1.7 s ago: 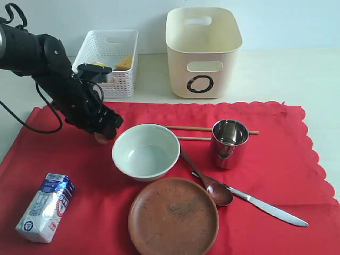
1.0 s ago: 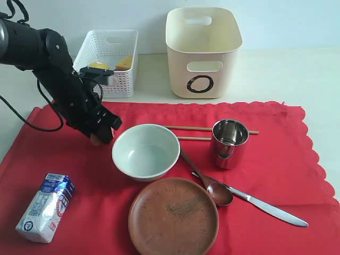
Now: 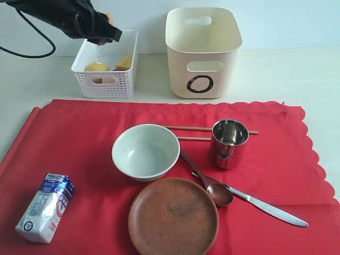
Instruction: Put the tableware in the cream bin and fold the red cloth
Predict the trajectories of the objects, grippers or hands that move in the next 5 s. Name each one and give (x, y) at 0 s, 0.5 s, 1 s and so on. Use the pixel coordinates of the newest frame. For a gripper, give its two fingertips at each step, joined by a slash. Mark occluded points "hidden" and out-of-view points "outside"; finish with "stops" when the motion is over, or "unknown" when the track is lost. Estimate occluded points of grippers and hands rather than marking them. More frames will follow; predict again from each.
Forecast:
brown egg: (101, 38) (103, 38) (104, 47) (102, 80) stops
blue and white milk carton: (46, 208) (46, 208) (46, 208) (46, 208) (46, 208) (46, 208) (46, 208) (46, 208) (46, 208) (46, 207) (59, 180)
robot's left gripper: (98, 32)/(114, 39) (107, 38)/(123, 44) (101, 49)/(116, 53) (89, 43)/(121, 54) (65, 53)/(99, 65) (63, 128)/(64, 128) (52, 162)/(53, 162) (34, 170)/(65, 175) (35, 178)/(67, 182) (44, 188)/(64, 192) (48, 174)/(68, 177)

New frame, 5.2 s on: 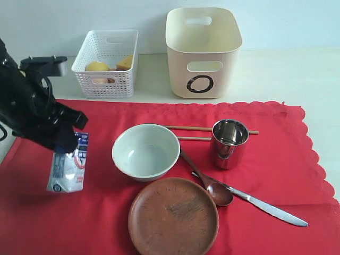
blue and white milk carton: (68, 162) (85, 79) (98, 34) (99, 53) (115, 58) stops
white ceramic bowl: (146, 152) (146, 152) (146, 152) (146, 152) (146, 152) (146, 152) (146, 152) (146, 152) (146, 152) (150, 156) (153, 142)
brown round plate: (173, 218) (173, 218) (173, 218) (173, 218) (173, 218) (173, 218) (173, 218) (173, 218) (173, 218) (177, 223) (180, 227)
robot's left gripper: (56, 145)/(75, 147) (70, 57)/(89, 59) (86, 15)/(104, 18) (77, 43)/(108, 44) (64, 34)/(107, 40) (78, 53)/(100, 54) (147, 93)/(147, 93) (140, 122)/(154, 136) (129, 143)/(144, 160) (131, 149)/(141, 159) (132, 149)/(134, 151)

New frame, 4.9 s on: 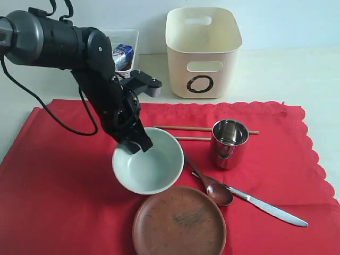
white ceramic bowl: (148, 160) (174, 71) (185, 16) (190, 32) (195, 49) (200, 65) hidden hidden hidden (200, 65) (200, 65)
steel cup: (229, 144) (229, 144) (229, 144) (229, 144) (229, 144) (229, 144) (229, 144) (228, 140) (231, 122) (235, 33) (217, 20)
robot's left gripper: (136, 150)/(137, 152) (159, 59)/(161, 61) (162, 11)/(165, 11) (165, 27)/(196, 25) (166, 37)/(197, 40) (182, 91)/(212, 100) (202, 123)/(232, 136) (213, 132)/(219, 135) (218, 117)/(222, 118) (219, 17)/(223, 18) (203, 2)/(206, 3)

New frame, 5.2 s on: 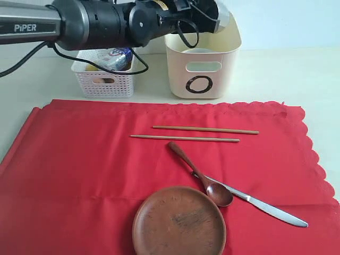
steel cup: (210, 15) (206, 56) (205, 55) (203, 56) stops
wooden spoon: (204, 177) (204, 177) (204, 177) (204, 177) (204, 177) (204, 177) (204, 176) (207, 172) (210, 159) (211, 123) (209, 22)
robot's left gripper: (194, 10)/(200, 12) (175, 14)/(205, 20) (177, 9)/(209, 18) (173, 80)/(191, 100) (192, 139)/(188, 163) (201, 152)/(190, 178) (200, 154)/(190, 181) (196, 164)/(194, 169) (201, 149)/(200, 154) (200, 142)/(201, 147) (199, 10)/(204, 13)

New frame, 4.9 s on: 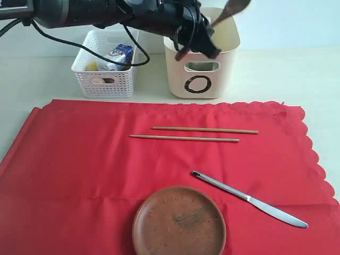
wooden spoon: (215, 24) (183, 13) hidden hidden hidden hidden hidden hidden hidden hidden hidden
brown round plate: (180, 227) (180, 227) (180, 227) (180, 227) (180, 227) (180, 227) (180, 227) (180, 227) (180, 227) (181, 223) (185, 199)
robot's left gripper: (208, 32)/(212, 36) (185, 9)/(191, 11) (183, 14)/(209, 23) (176, 54)/(176, 54) (154, 131)/(154, 131) (177, 175)/(177, 176) (177, 185)/(184, 198) (173, 174)/(185, 198) (177, 190)/(181, 199) (172, 189)/(173, 193) (167, 160)/(169, 161)

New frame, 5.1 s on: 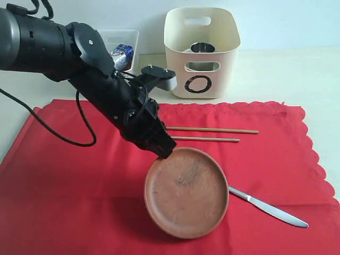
brown round plate: (186, 193) (205, 198) (211, 199) (216, 205) (232, 156) (234, 83) (207, 21) (198, 19) (197, 41) stops
robot's left gripper: (168, 154)/(169, 156) (178, 165)/(180, 166) (177, 176)/(183, 177) (184, 183)/(188, 184) (192, 137)/(196, 137) (192, 74)/(196, 72) (171, 15)/(175, 13) (171, 12)/(176, 10) (171, 29)/(193, 21) (189, 1)/(189, 1) (164, 4)/(164, 4)

